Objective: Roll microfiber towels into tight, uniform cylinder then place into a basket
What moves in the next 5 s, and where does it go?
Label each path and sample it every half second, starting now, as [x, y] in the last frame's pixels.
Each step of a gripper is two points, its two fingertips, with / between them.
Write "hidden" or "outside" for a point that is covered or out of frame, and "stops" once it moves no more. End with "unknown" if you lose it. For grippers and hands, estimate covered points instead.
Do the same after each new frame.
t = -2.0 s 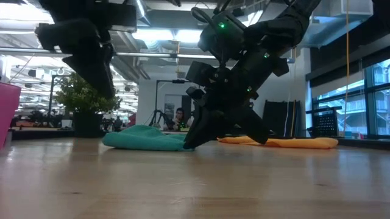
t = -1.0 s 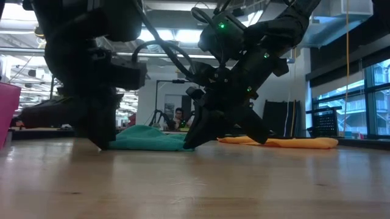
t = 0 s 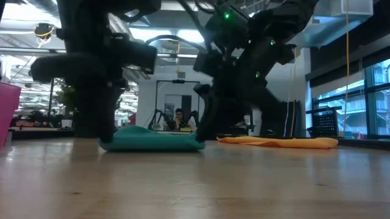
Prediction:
teal microfiber towel: [151, 140] [156, 137] [157, 131] [157, 134] [157, 136] [158, 135] [158, 135] [159, 135] [161, 138] stops
robot's left gripper: [105, 141]/[105, 141] [109, 129]/[109, 129] [113, 123]/[113, 123] [124, 124]/[124, 124] [126, 125]/[126, 125] [131, 123]/[131, 123] [135, 112]/[135, 112] [135, 115]/[135, 115] [125, 138]/[125, 138] [125, 144]/[125, 144] [123, 144]/[123, 144]
robot's right gripper: [199, 140]/[199, 140] [205, 126]/[205, 126] [198, 109]/[198, 110] [190, 115]/[190, 115] [186, 135]/[186, 136] [186, 139]/[186, 140] [189, 142]/[189, 143] [190, 144]/[190, 144] [190, 144]/[190, 144] [189, 138]/[190, 143] [191, 126]/[192, 133]

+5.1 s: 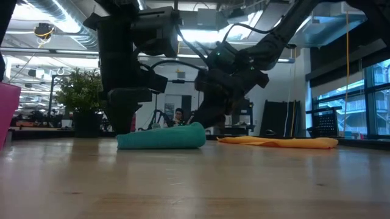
teal microfiber towel: [163, 137] [163, 137] [163, 137] [163, 138] [163, 138] [162, 139] [162, 139] [161, 139] [159, 137] [156, 134] [153, 131]
robot's left gripper: [123, 144]/[123, 144] [123, 145]/[123, 145] [123, 145]/[123, 145] [123, 145]/[123, 145] [123, 145]/[123, 145] [122, 146]/[122, 146] [123, 146]/[123, 146] [125, 145]/[126, 146] [129, 133]/[131, 134] [131, 105]/[133, 105] [127, 103]/[128, 103]
robot's right gripper: [191, 123]/[192, 130] [207, 114]/[207, 116] [234, 105]/[221, 103] [225, 96]/[210, 90] [199, 131]/[188, 116] [193, 147]/[187, 134] [191, 143]/[190, 142] [191, 144]/[191, 143] [192, 145]/[192, 144] [194, 147]/[193, 146] [191, 139]/[191, 138]

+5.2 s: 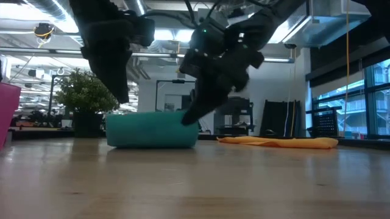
teal microfiber towel: [152, 130] [157, 129] [162, 134] [162, 135] [161, 136] [162, 137] [163, 137] stops
robot's left gripper: [125, 102]/[126, 102] [122, 102]/[123, 101] [123, 101]/[124, 101] [143, 108]/[145, 109] [143, 122]/[145, 123] [134, 138]/[137, 139] [133, 139]/[136, 141] stops
robot's right gripper: [185, 123]/[184, 123] [189, 118]/[189, 119] [192, 138]/[192, 138] [189, 138]/[189, 139] [189, 138]/[190, 139] [189, 137]/[189, 139] [186, 131]/[189, 141] [192, 122]/[195, 131] [204, 120]/[206, 126] [209, 102]/[210, 105] [228, 75]/[228, 77]

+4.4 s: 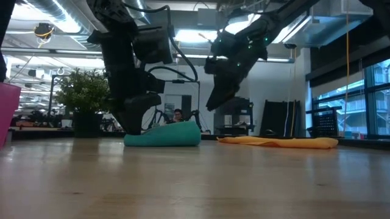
robot's left gripper: [132, 141]/[135, 142] [132, 141]/[135, 142] [132, 141]/[134, 142] [132, 141]/[134, 143] [132, 141]/[134, 143] [132, 141]/[134, 142] [136, 138]/[139, 139] [135, 124]/[143, 127] [155, 106]/[164, 108] [163, 126]/[169, 134] [162, 143]/[167, 153]
robot's right gripper: [208, 106]/[209, 110] [226, 83]/[227, 85] [236, 65]/[231, 66] stops

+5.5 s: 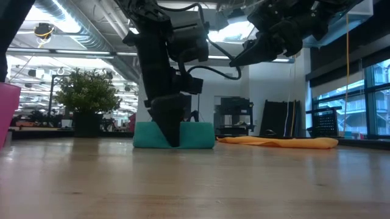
teal microfiber towel: [174, 135] [172, 134] [168, 131] [152, 110] [119, 66] [69, 32] [34, 19] hidden hidden hidden hidden
robot's left gripper: [165, 143]/[171, 154] [165, 150]/[168, 153] [164, 150]/[165, 150] [151, 121]/[151, 121] [122, 74]/[122, 74] [66, 38]/[66, 37] outside outside outside outside outside
robot's right gripper: [235, 63]/[230, 65] [235, 63]/[230, 65] [235, 63]/[230, 65] [236, 63]/[230, 65] [236, 64]/[230, 65] [236, 64]/[230, 65] [236, 64]/[230, 65] [236, 63]/[230, 65] [236, 56]/[229, 58] [253, 36]/[239, 38] [253, 36]/[238, 38]

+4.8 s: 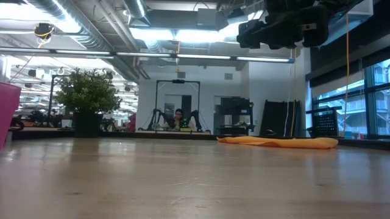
robot's left gripper: outside outside outside outside outside outside outside outside [95, 81]/[86, 84] [137, 89]/[141, 88] [152, 90]/[158, 89]
robot's right gripper: [253, 36]/[239, 38] [253, 36]/[238, 38] [253, 36]/[238, 38] [253, 36]/[238, 38] [253, 36]/[238, 38] [253, 36]/[238, 38] [253, 36]/[238, 38] [253, 36]/[238, 38] [248, 42]/[235, 43] [249, 41]/[236, 46] [236, 77]/[237, 80]

